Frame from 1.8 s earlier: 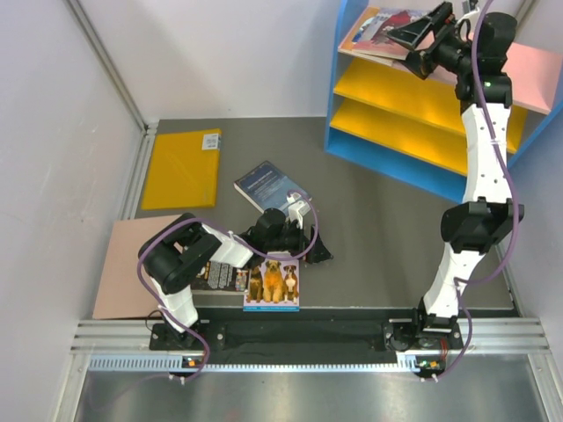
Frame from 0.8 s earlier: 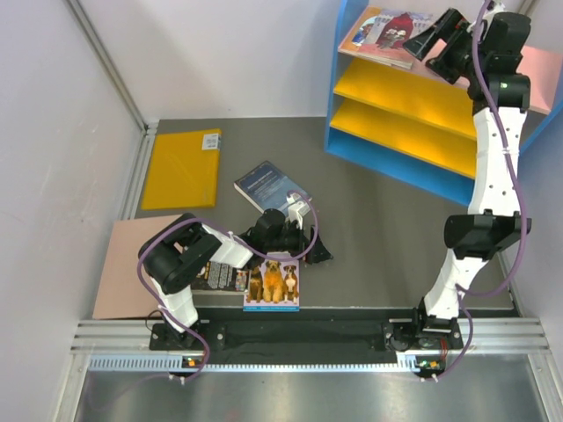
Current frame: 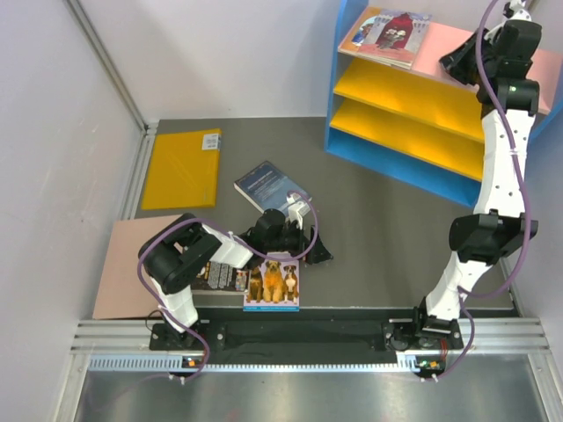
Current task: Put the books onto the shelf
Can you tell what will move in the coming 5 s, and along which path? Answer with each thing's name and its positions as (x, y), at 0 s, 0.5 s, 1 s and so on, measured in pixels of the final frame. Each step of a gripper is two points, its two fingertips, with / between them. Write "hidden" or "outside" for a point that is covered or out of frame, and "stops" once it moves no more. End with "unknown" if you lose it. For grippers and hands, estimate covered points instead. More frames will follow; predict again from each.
lilac book with red illustration: (395, 36) (395, 36) (392, 35) (390, 34) (385, 33) (378, 30) stops
robot's left gripper: (318, 250)/(333, 257) (318, 250)/(333, 257) (318, 250)/(333, 257) (318, 250)/(333, 257) (318, 250)/(333, 257) (318, 250)/(333, 257) (319, 250)/(334, 257) (303, 215)/(326, 222) (249, 202)/(272, 194) (248, 211)/(267, 199) (255, 206)/(272, 193)
robot's right gripper: (442, 61)/(443, 62) (431, 56)/(432, 56) (412, 50)/(413, 51) (411, 48)/(413, 49) (409, 44)/(410, 45) (399, 39)/(401, 40) (399, 49)/(400, 50) (373, 121)/(383, 123) (328, 214)/(354, 213) (299, 186)/(323, 184) (303, 188)/(303, 188)

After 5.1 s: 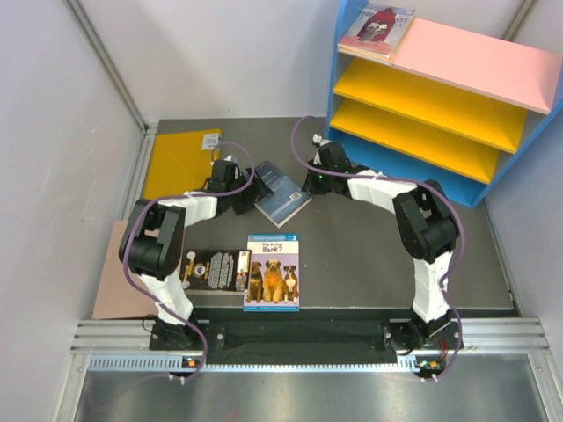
blue Nineteen Eighty-Four book: (273, 193) (275, 192) (277, 189) (279, 188) (282, 186) (289, 187) (298, 187) (308, 187) (314, 191) (318, 188) (326, 184)
robot's left gripper: (255, 206)/(272, 193) (256, 200)/(272, 188) (258, 190)/(273, 179) (263, 190)/(273, 182) (273, 186)/(273, 186) (282, 187)/(283, 187) (291, 183)/(292, 182) (296, 185)/(296, 185) (303, 190)/(303, 190) (307, 187)/(307, 187) (304, 188)/(308, 185)
robot's right gripper: (302, 190)/(302, 190) (296, 197)/(296, 197) (294, 197)/(294, 197) (292, 198)/(292, 198) (290, 198)/(290, 198) (303, 209)/(331, 199) (332, 224)/(361, 212) (351, 203)/(380, 202) (329, 213)/(347, 217) (323, 214)/(336, 218) (331, 215)/(332, 215)

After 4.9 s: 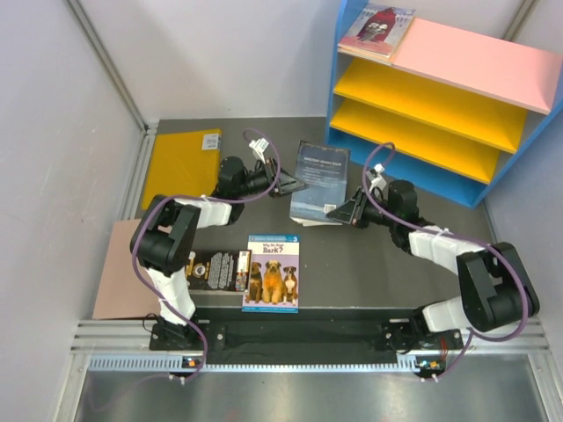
blue Nineteen Eighty-Four book: (320, 183) (353, 188) (363, 186) (344, 188) (322, 199) (320, 201) (320, 202) (320, 200) (318, 196) stops
robot's left gripper: (306, 186)/(307, 185) (294, 189)/(306, 183) (317, 191)/(328, 185) (319, 191)/(329, 183) (313, 195)/(324, 186) (311, 203)/(322, 192) (312, 201)/(317, 196) (313, 192)/(316, 188) (317, 180)/(317, 178) stops
robot's right gripper: (328, 215)/(329, 215) (359, 216)/(361, 216) (375, 211)/(379, 211) (349, 221)/(352, 220) (326, 230)/(329, 229) (321, 234)/(323, 233) (317, 238)/(319, 237) (314, 227)/(339, 217) (335, 228)/(358, 218) (332, 226)/(350, 216) (334, 226)/(335, 225)

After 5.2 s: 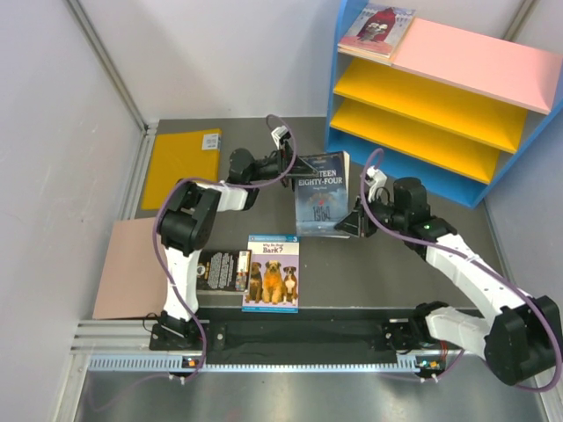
blue Nineteen Eighty-Four book: (321, 194) (336, 165) (356, 100) (374, 34) (378, 11) (395, 13) (392, 22) (390, 22) (388, 23) stops
robot's left gripper: (319, 181)/(317, 172) (281, 183)/(279, 169) (291, 219)/(291, 205) (295, 229)/(296, 216) (296, 231)/(298, 219) stops
robot's right gripper: (337, 224)/(338, 224) (349, 202)/(351, 202) (348, 132)/(351, 131) (375, 73)/(376, 74) (382, 39)/(382, 40) (395, 30)/(395, 33) (394, 35)/(393, 37) (389, 39)/(389, 41) (388, 24)/(385, 45) (387, 25)/(387, 48) (395, 38)/(404, 59)

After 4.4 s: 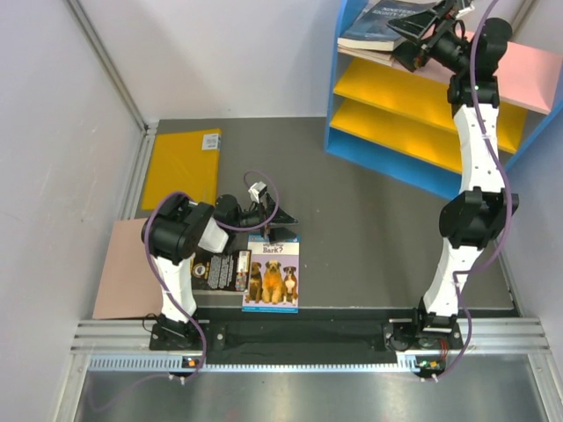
robot's left gripper: (297, 234)/(299, 221) (296, 235)/(299, 222) (296, 236)/(299, 223) (298, 238)/(301, 224) (299, 239)/(301, 225) (299, 237)/(302, 224) (302, 241)/(305, 228) stops
robot's right gripper: (387, 24)/(386, 46) (395, 36)/(402, 57) (409, 42)/(422, 62) (436, 59)/(436, 59) (434, 59)/(434, 59) (430, 54)/(430, 54) (408, 59)/(408, 59) (403, 61)/(403, 61) (417, 48)/(417, 48) (430, 38)/(430, 38) (429, 39)/(429, 39)

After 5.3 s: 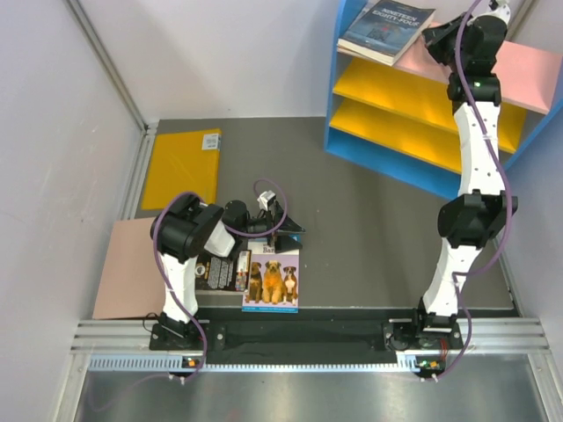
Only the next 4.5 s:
robot's left gripper: (303, 244)/(306, 231) (306, 246)/(309, 233) (307, 247)/(311, 234) (308, 247)/(312, 234) (309, 240)/(313, 231) (278, 183)/(298, 186) (246, 245)/(270, 241) (230, 247)/(254, 241) (222, 262)/(222, 262) (221, 273)/(221, 273)
robot's right gripper: (423, 32)/(423, 32) (421, 22)/(421, 22) (407, 17)/(407, 17) (412, 26)/(412, 26) (433, 54)/(434, 55) (360, 170)/(369, 171) (321, 238)/(337, 239) (291, 267)/(307, 268) (258, 271)/(273, 274) (234, 275)/(247, 279)

